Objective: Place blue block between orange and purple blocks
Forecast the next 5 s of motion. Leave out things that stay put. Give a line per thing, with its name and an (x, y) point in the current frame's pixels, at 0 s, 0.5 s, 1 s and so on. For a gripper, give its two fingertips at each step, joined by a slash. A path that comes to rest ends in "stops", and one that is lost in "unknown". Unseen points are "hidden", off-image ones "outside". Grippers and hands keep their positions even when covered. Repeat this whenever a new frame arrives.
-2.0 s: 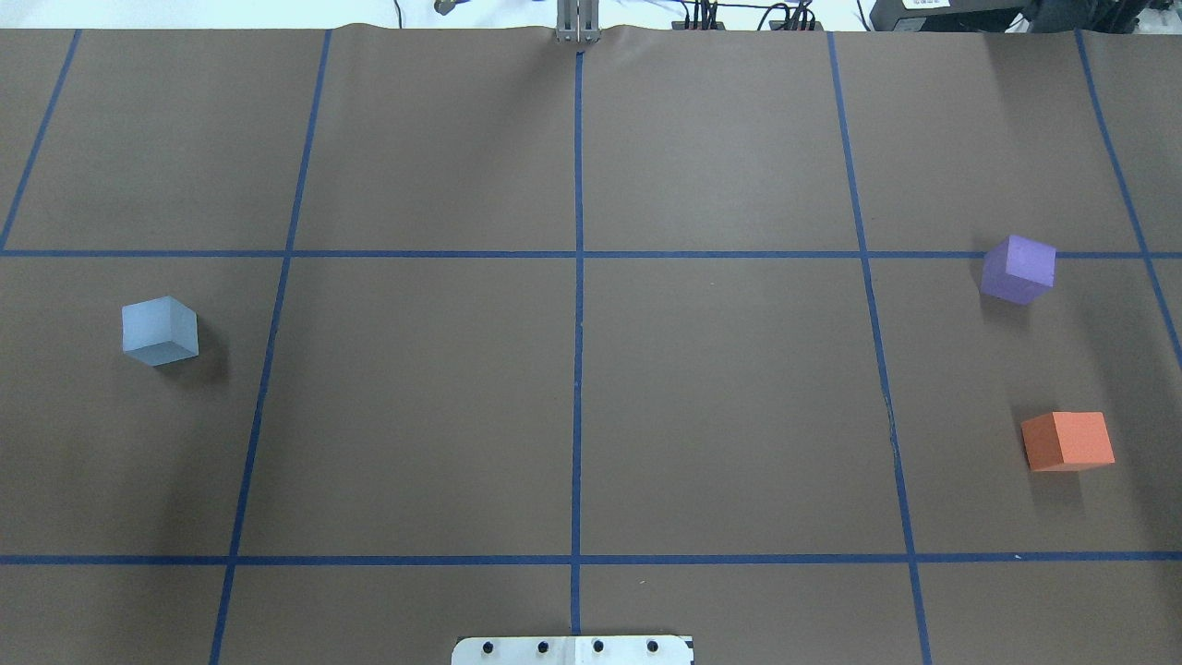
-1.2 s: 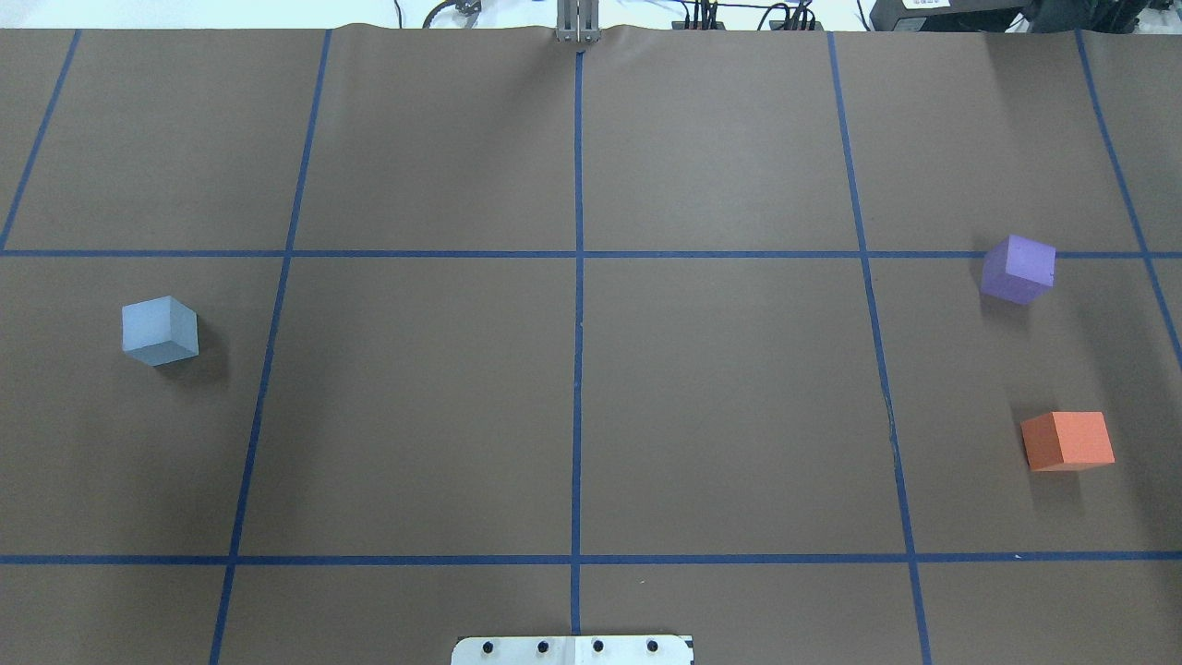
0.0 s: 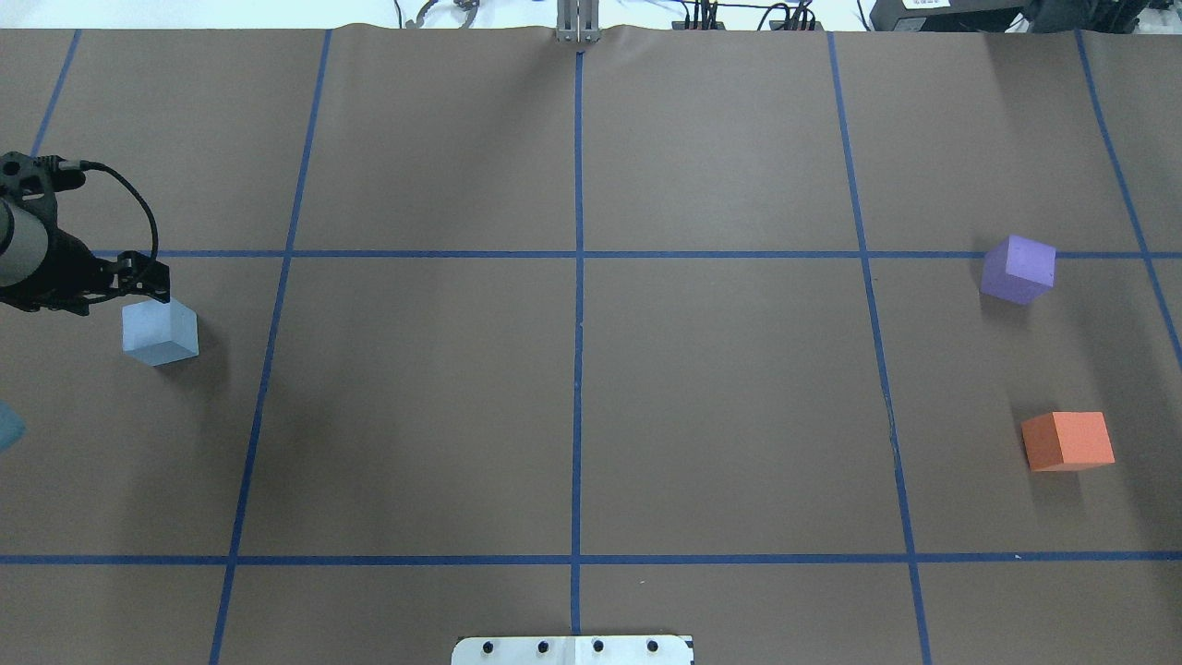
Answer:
light blue block: (161, 331) (161, 331) (204, 326) (321, 315) (438, 303) (521, 302) (547, 319) (572, 337) stops
robot's left gripper: (87, 305)/(162, 295) (120, 330)/(192, 321) (146, 334)/(196, 329) (187, 316)/(230, 311) (366, 292)/(410, 290) (529, 295)/(571, 292) (552, 323)/(591, 322) (539, 327)/(599, 326) (502, 277)/(572, 270) (302, 235)/(374, 234) (58, 223)/(136, 235)
robot's right gripper: outside outside outside outside outside outside outside (1008, 103)/(1093, 121) (888, 119)/(978, 134) (689, 205)/(781, 211) (570, 269)/(651, 267)

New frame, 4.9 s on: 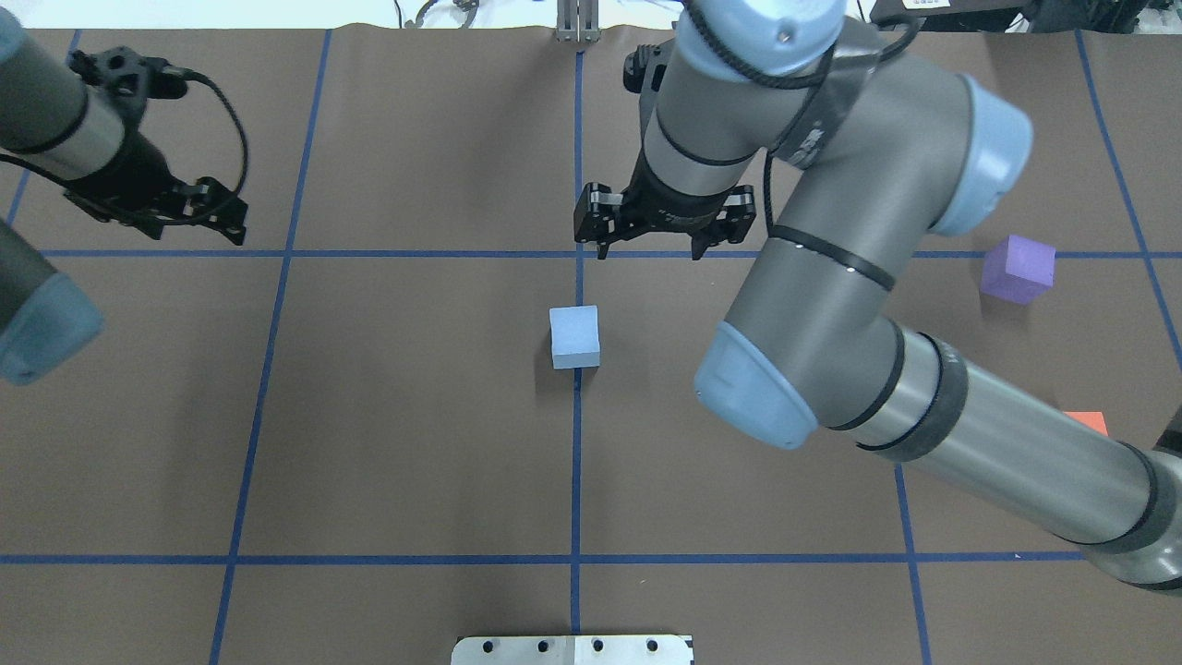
light blue block: (574, 338) (574, 338) (574, 338) (576, 338) (726, 290) (877, 243) (982, 232) (1046, 284) (1052, 330) (1039, 354) (1043, 360)
robot's left gripper: (108, 228)/(185, 236) outside outside outside outside outside outside outside stops
robot's right gripper: (588, 261)/(671, 260) (535, 296)/(607, 291) (543, 328)/(611, 321) (547, 351)/(606, 344) (605, 312)/(649, 308) (829, 249)/(874, 241) (986, 254)/(1027, 245) (1042, 305)/(1082, 301) (1039, 340)/(1080, 338) (1020, 369)/(1059, 366) (1025, 370)/(1074, 364)

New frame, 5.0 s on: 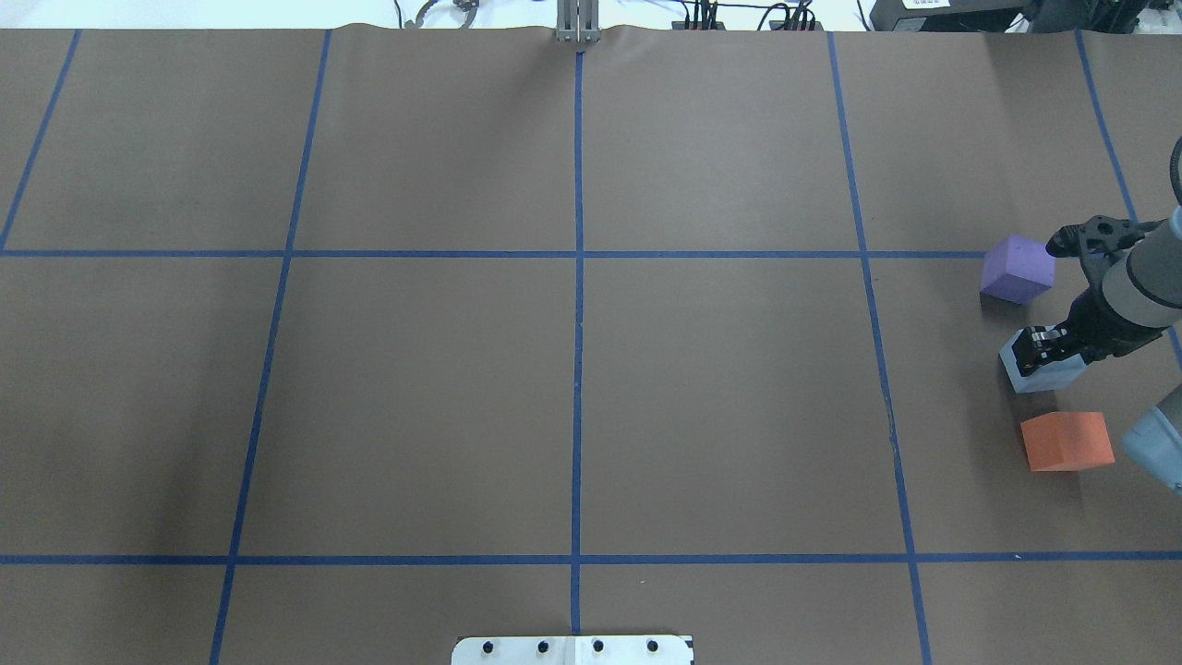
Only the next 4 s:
robot's right gripper: (1025, 369)/(1077, 363) (1054, 322)/(1127, 317) outside outside outside outside outside stops

